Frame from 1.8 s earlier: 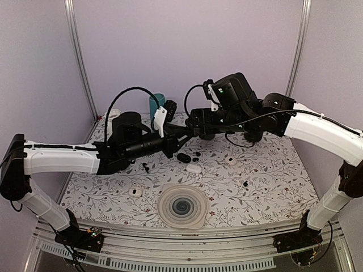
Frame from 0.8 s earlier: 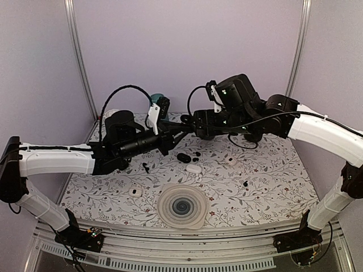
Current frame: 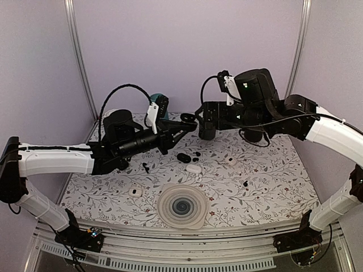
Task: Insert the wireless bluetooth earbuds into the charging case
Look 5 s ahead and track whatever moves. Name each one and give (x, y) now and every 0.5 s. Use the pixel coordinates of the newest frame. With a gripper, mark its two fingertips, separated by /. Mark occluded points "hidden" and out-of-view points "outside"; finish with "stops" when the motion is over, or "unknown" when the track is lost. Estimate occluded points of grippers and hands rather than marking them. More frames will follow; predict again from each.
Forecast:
black charging case: (189, 122) (189, 123) (189, 123) (189, 124) (188, 123) (183, 120) (181, 119) (179, 119) stops
robot's left gripper: (186, 126)/(188, 128) (186, 126)/(189, 128) (186, 126)/(189, 129) (185, 129)/(188, 132) (185, 127)/(188, 129) (179, 123)/(182, 126) (179, 123)/(181, 126) (174, 122)/(177, 124) stops
robot's right gripper: (196, 114)/(220, 114) (187, 114)/(214, 111) (182, 117)/(208, 113) (185, 120)/(211, 117) (190, 121)/(215, 118) (216, 125)/(238, 126) (240, 173)/(257, 177) (242, 179)/(251, 182) (244, 183)/(251, 185) (238, 181)/(244, 183) (231, 182)/(237, 182)

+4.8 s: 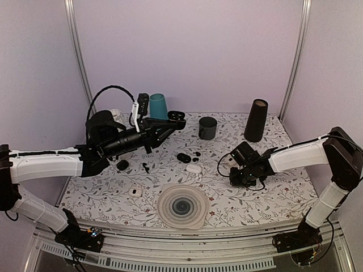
black charging case: (177, 120) (177, 120) (177, 120) (177, 120) (177, 120) (177, 120) (177, 120) (177, 120) (171, 119) (169, 116) (177, 116)
robot's left gripper: (173, 123)/(175, 125) (173, 123)/(175, 126) (173, 123)/(175, 125) (173, 123)/(175, 125) (173, 123)/(175, 125) (173, 123)/(175, 125) (173, 123)/(175, 125) (173, 123)/(175, 126) (168, 122)/(170, 125) (163, 119)/(165, 121) (170, 121)/(172, 124)
robot's right gripper: (232, 181)/(237, 182) (230, 182)/(238, 182) (228, 182)/(236, 182) (226, 181)/(235, 181) (230, 181)/(238, 181) (229, 182)/(236, 182) (230, 182)/(234, 182) (230, 179)/(233, 179) (221, 172)/(227, 171) (217, 161)/(224, 161) (207, 135)/(216, 133)

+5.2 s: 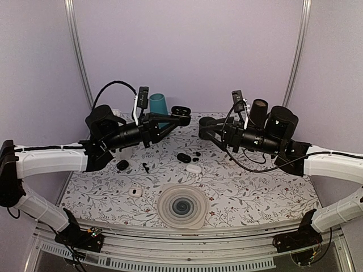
black charging case: (181, 116) (189, 113) (169, 107) (149, 100) (135, 96) (130, 97) (125, 97) stops
robot's left gripper: (178, 119)/(179, 121) (185, 117)/(186, 119) (182, 115)/(183, 117) (157, 107)/(157, 109) (126, 100)/(128, 101) (124, 101)/(125, 102) stops
robot's right gripper: (201, 130)/(206, 124) (196, 123)/(199, 117) (195, 123)/(198, 118) (184, 127)/(190, 125) (156, 146)/(164, 145) (148, 162)/(156, 159) (146, 168)/(154, 164) (147, 170)/(155, 165) (148, 170)/(154, 167) (145, 171)/(150, 167) (144, 170)/(149, 166)

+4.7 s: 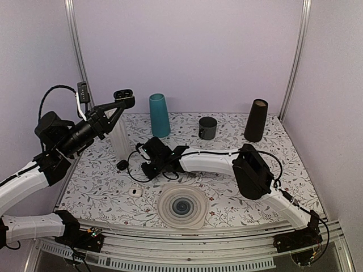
black charging case: (124, 99) (125, 100) (126, 99) (128, 101) (129, 101) (129, 101) (129, 101) (129, 101) (131, 102) (140, 109) (151, 120)
robot's left gripper: (123, 103)/(124, 104) (123, 104)/(124, 105) (123, 103)/(125, 104) (126, 104)/(127, 105) (127, 105)/(128, 106) (127, 105)/(128, 106) (127, 105)/(128, 106) (127, 105)/(129, 105) (129, 106)/(130, 106) (137, 113)/(139, 114) (149, 124)/(151, 125)
robot's right gripper: (144, 171)/(150, 167) (144, 170)/(149, 167) (145, 169)/(147, 167) (162, 171)/(165, 170) (163, 172)/(170, 169) (163, 172)/(170, 168) (163, 173)/(168, 167) (164, 172)/(166, 169) (165, 172)/(167, 170) (171, 167)/(174, 165) (180, 137)/(183, 136)

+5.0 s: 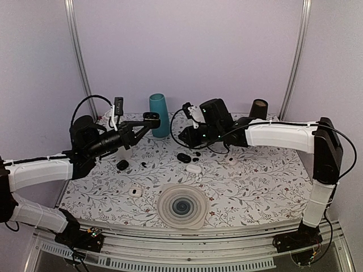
black charging case: (151, 120) (164, 130) (170, 126) (176, 121) (177, 119) (178, 118) (176, 116) (174, 113) stops
black earbud: hidden hidden hidden (189, 110) (183, 110) (182, 112) stops
robot's left gripper: (149, 124)/(151, 125) (161, 133)/(163, 134) (172, 130)/(172, 131) (174, 124)/(174, 126) (175, 123)/(175, 124) (175, 123)/(175, 124) (174, 120)/(173, 121) (171, 116)/(171, 118) stops
robot's right gripper: (180, 137)/(183, 136) (187, 120)/(190, 120) (187, 111)/(190, 110) (186, 104)/(189, 104) (181, 105)/(184, 104) (180, 107)/(182, 106) (179, 106)/(182, 105) (178, 107)/(181, 106) (176, 108)/(181, 106) (176, 110)/(182, 108) (178, 110)/(185, 108)

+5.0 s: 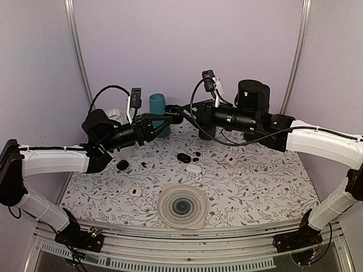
robot's right gripper: (178, 111)/(185, 109) (178, 101)/(191, 102) (173, 108)/(189, 110) (174, 110)/(190, 112) (176, 111)/(191, 113) (178, 111)/(194, 113) (176, 109)/(192, 111) (186, 100)/(199, 103) (183, 107)/(191, 108) (181, 107)/(186, 107) (181, 108)/(185, 108)

